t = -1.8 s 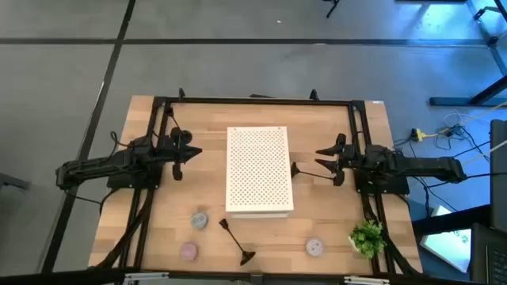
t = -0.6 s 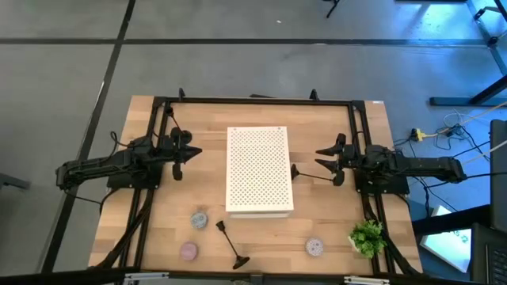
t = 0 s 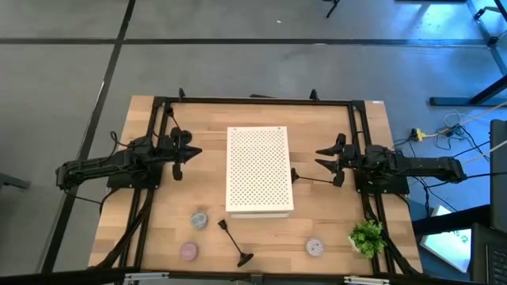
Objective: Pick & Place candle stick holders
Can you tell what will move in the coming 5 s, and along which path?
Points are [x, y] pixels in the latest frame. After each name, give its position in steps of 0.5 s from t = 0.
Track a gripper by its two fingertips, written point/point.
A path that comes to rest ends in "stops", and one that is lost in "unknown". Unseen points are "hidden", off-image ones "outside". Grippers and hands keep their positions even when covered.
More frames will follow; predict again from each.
robot's left gripper: [202, 150]/[202, 150] [202, 150]/[202, 150] [202, 150]/[202, 150] [202, 150]/[202, 150] [202, 150]/[202, 151] [202, 150]/[202, 150] [172, 166]/[172, 166] [180, 176]/[180, 176] [207, 168]/[207, 168] [200, 154]/[200, 154] [190, 153]/[190, 153]

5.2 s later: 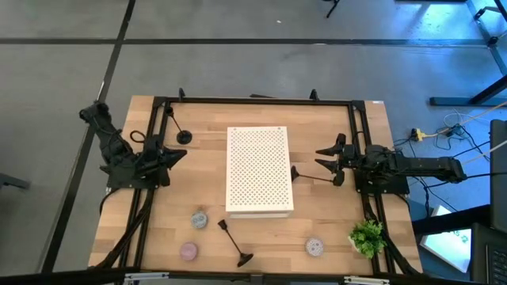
black candlestick holder: [179, 127] [179, 127] [179, 127] [179, 127] [179, 127] [179, 127] [179, 127] [179, 127] [184, 127] [193, 128] [210, 136]
robot's left gripper: [188, 152]/[188, 152] [188, 154]/[188, 154] [194, 159]/[194, 159] [184, 141]/[184, 141] [179, 136]/[182, 137] [172, 128]/[182, 130] [171, 122]/[182, 123] [170, 120]/[181, 121] [180, 121]/[181, 121] [190, 124]/[191, 124] [216, 134]/[216, 135]

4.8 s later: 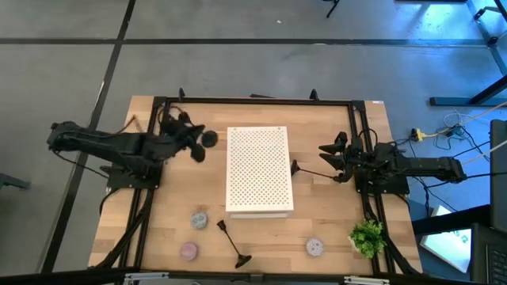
black candlestick holder: [199, 131] [226, 144] [236, 157] [241, 165] [242, 168] [242, 168] [242, 161] [249, 139] [267, 129] [261, 124] [258, 122]
robot's left gripper: [205, 126]/[206, 126] [233, 140]/[233, 141] [249, 159]/[249, 159] [249, 168]/[249, 168] [251, 167]/[251, 167] [251, 164]/[251, 165] [244, 157]/[246, 169] [237, 155]/[241, 170] [234, 155]/[238, 169] [235, 146]/[240, 160] [235, 149]/[240, 163]
robot's right gripper: [320, 154]/[319, 147] [307, 155]/[306, 143] [259, 177]/[257, 164] [250, 179]/[249, 164] [245, 177]/[245, 165] [245, 170]/[245, 170] [246, 162]/[246, 162] [249, 139]/[249, 138] [271, 140]/[271, 139] [260, 128]/[260, 128] [255, 127]/[255, 126]

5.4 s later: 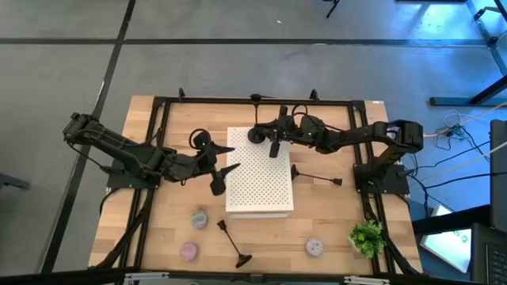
robot's left gripper: [235, 150]/[240, 164] [235, 150]/[240, 164] [236, 149]/[240, 163] [236, 149]/[240, 164] [236, 149]/[240, 164] [236, 151]/[241, 165] [236, 151]/[241, 166] [237, 154]/[241, 169] [238, 155]/[241, 170] [242, 167]/[242, 182] [240, 179]/[241, 194]
robot's right gripper: [254, 126]/[255, 126] [254, 126]/[255, 125] [255, 126]/[255, 125] [254, 128]/[255, 126] [254, 129]/[256, 122] [253, 133]/[256, 123] [259, 133]/[262, 122] [284, 151]/[283, 138] [311, 192]/[301, 180] [313, 207]/[301, 194] [312, 207]/[300, 195]

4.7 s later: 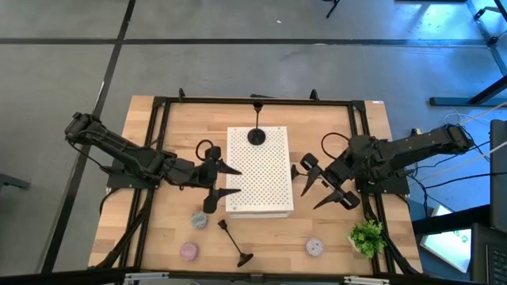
robot's left gripper: [242, 174]/[242, 189] [242, 183]/[244, 198] [239, 195]/[244, 210] [238, 199]/[244, 215] [232, 205]/[236, 221] [203, 203]/[210, 213] [196, 215]/[204, 225] [194, 218]/[202, 228] [197, 218]/[204, 229] [193, 215]/[201, 226] [196, 214]/[203, 225]
robot's right gripper: [314, 208]/[301, 196] [317, 217]/[304, 206] [312, 212]/[305, 199] [314, 191]/[313, 180] [310, 195]/[308, 186] [312, 203]/[309, 193] stops

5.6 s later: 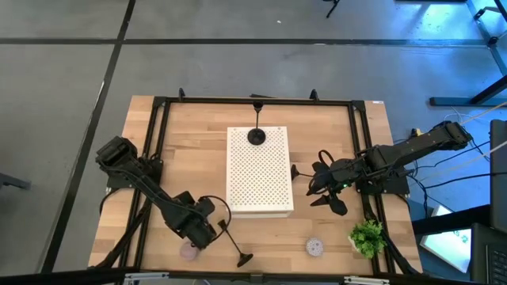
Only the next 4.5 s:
blue-gray round candle: hidden [199, 220] [199, 220] [199, 220] [206, 217] [216, 211] hidden hidden hidden hidden
robot's left gripper: [197, 209]/[208, 226] [194, 213]/[205, 229] [194, 210]/[206, 225] [194, 212]/[204, 226] [189, 209]/[199, 222] [236, 196]/[242, 212] [262, 184]/[266, 201] [257, 174]/[261, 190] stops

